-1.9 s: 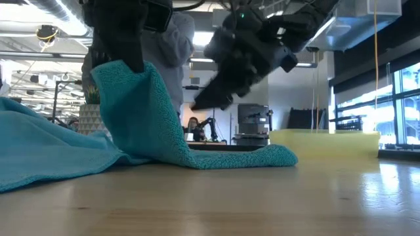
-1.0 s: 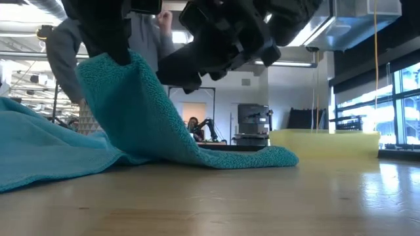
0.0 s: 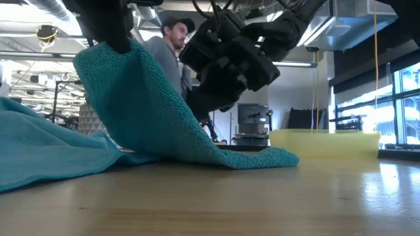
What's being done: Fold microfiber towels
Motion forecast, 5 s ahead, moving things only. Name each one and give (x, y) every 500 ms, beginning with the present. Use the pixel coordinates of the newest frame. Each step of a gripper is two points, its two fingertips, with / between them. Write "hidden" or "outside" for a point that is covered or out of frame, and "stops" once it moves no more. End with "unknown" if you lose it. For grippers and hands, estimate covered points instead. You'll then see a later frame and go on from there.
teal microfiber towel: (156, 121) (156, 121) (153, 120) (151, 120) (149, 120) (148, 121) (150, 122) (151, 123) (150, 123) (155, 126) (173, 131)
robot's left gripper: (122, 53)/(122, 53) (122, 56)/(122, 56) (112, 56)/(112, 56) (109, 55)/(109, 55) (107, 56)/(107, 56) (105, 58)/(105, 58) (111, 62)/(111, 62) (113, 63)/(113, 63) (113, 63)/(113, 63) (111, 65)/(111, 65) (114, 71)/(114, 71)
robot's right gripper: (178, 116)/(168, 125) (190, 129)/(181, 133) (183, 130)/(169, 132) (173, 134)/(162, 135) (175, 143)/(166, 146) (178, 147)/(176, 147) (219, 143)/(216, 149) (193, 151)/(189, 153) (199, 155)/(196, 157) (214, 143)/(214, 143) (271, 93)/(271, 93)

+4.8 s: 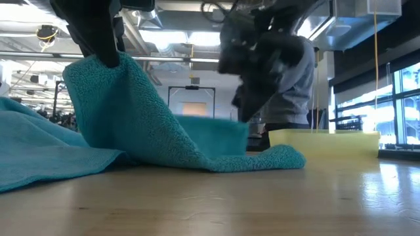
teal microfiber towel: (164, 129) (186, 134) (208, 138) (214, 140) (211, 141) (206, 143) (201, 145) (200, 148) (202, 151) (205, 154) (207, 155)
robot's left gripper: (113, 68)/(113, 68) (122, 74)/(122, 74) (122, 113)/(122, 113) (142, 121)/(142, 121) (149, 122)/(149, 122) (151, 125)/(151, 125) (155, 126)/(155, 126) (153, 127)/(153, 127) (144, 130)/(143, 131) (150, 115)/(149, 116) (143, 125)/(141, 124)
robot's right gripper: (245, 119)/(244, 119) (307, 79)/(306, 79) (314, 116)/(313, 116) (297, 130)/(297, 130) (289, 133)/(289, 133) (280, 139)/(280, 139) (276, 150)/(276, 150) (275, 150)/(275, 150) (284, 157)/(283, 157) (264, 124)/(264, 125) (255, 129)/(255, 131)

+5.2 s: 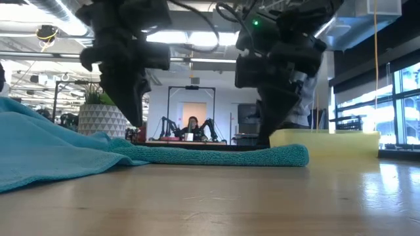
teal microfiber towel: (207, 155) (215, 156) (254, 157) (285, 159) (294, 159) (291, 159) (288, 159) (287, 159) (287, 159) (261, 158) (240, 157)
light blue microfiber towel: (51, 148) (52, 149) (59, 153) (64, 157) (60, 156) (55, 154) stops
robot's left gripper: (138, 126)/(136, 125) (107, 144)/(104, 143) (104, 144)/(101, 143) (68, 159)/(63, 160) (12, 155)/(5, 157) (53, 134)/(49, 135) (96, 112)/(94, 112) (195, 103)/(196, 100) (207, 142)/(209, 140) (203, 143)/(204, 139) (215, 134)/(219, 127)
robot's right gripper: (261, 141)/(261, 143) (286, 167)/(285, 168) (331, 172)/(329, 173) (359, 169)/(357, 170) (366, 168)/(364, 169) (352, 154)/(350, 155) (326, 130)/(325, 132) (328, 140)/(328, 142) (345, 161)/(345, 161) (314, 164)/(314, 165) (291, 152)/(290, 152)

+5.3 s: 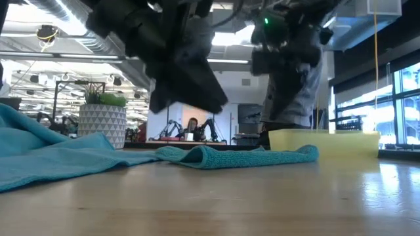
teal microfiber towel: (238, 157) (238, 157) (237, 159) (236, 159) (236, 159) (236, 160) (236, 161) (237, 160) (238, 156) (240, 152) (240, 141)
robot's left gripper: (219, 109)/(223, 102) (194, 142)/(194, 142) (205, 156)/(205, 156) (211, 155)/(211, 155) (190, 127)/(190, 127) (159, 104)/(159, 104) (152, 70)/(152, 70) (147, 65)/(147, 65) (145, 63)/(145, 63) (115, 48)/(115, 47) (101, 49)/(87, 39)
robot's right gripper: (271, 117)/(270, 118) (279, 132)/(279, 133) (284, 153)/(285, 153) (288, 69)/(287, 70) (280, 34)/(267, 53) (244, 118)/(230, 120) (250, 171)/(233, 165) (242, 182)/(235, 179) (236, 155)/(236, 155) (250, 139)/(249, 139) (244, 115)/(244, 115)

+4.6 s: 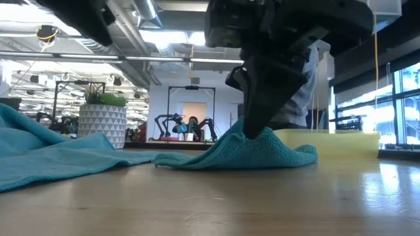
teal microfiber towel: (240, 151) (240, 138) (239, 132) (239, 132) (239, 130) (239, 129) (242, 125) (245, 121) (248, 117) (244, 127) (236, 138)
robot's left gripper: (107, 44)/(106, 42) (108, 50)/(96, 40) (158, 59)/(146, 50) (177, 119)/(172, 124) (187, 141)/(187, 150) (190, 142)/(191, 149) (188, 153)/(188, 155) (187, 97)/(187, 97) (201, 61)/(201, 61) (202, 93)/(202, 93) (187, 115)/(187, 115)
robot's right gripper: (249, 138)/(249, 138) (246, 106)/(246, 107) (243, 95)/(243, 95) (243, 93)/(243, 93) (243, 90)/(243, 90) (243, 90)/(243, 90) (248, 78)/(248, 79) (278, 82)/(277, 82) (310, 88)/(310, 88) (279, 104)/(278, 104) (252, 114)/(252, 114)

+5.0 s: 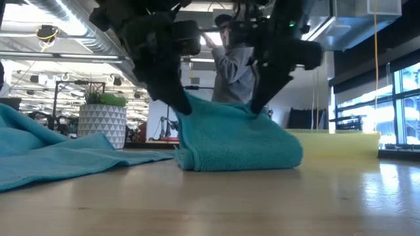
teal microfiber towel: (236, 138) (231, 142) (235, 149) (235, 151) (236, 153) (236, 154) (236, 154) (236, 154) (235, 155) (232, 154) (230, 154)
robot's left gripper: (187, 115)/(187, 115) (188, 121)/(188, 121) (188, 121)/(188, 121) (188, 120)/(189, 118) (180, 88)/(182, 84) (159, 41)/(161, 33) (146, 22)/(147, 10) (148, 20)/(149, 7) (149, 15)/(151, 2) (159, 12)/outside (158, 9)/outside
robot's right gripper: (252, 114)/(252, 114) (253, 131)/(253, 131) (259, 138)/(258, 136) (263, 128)/(261, 125) (261, 110)/(265, 119) (266, 105)/(279, 127) (256, 115)/(269, 133) (252, 144)/(265, 161) (241, 152)/(252, 170) (238, 158)/(243, 167) (237, 162)/(238, 163)

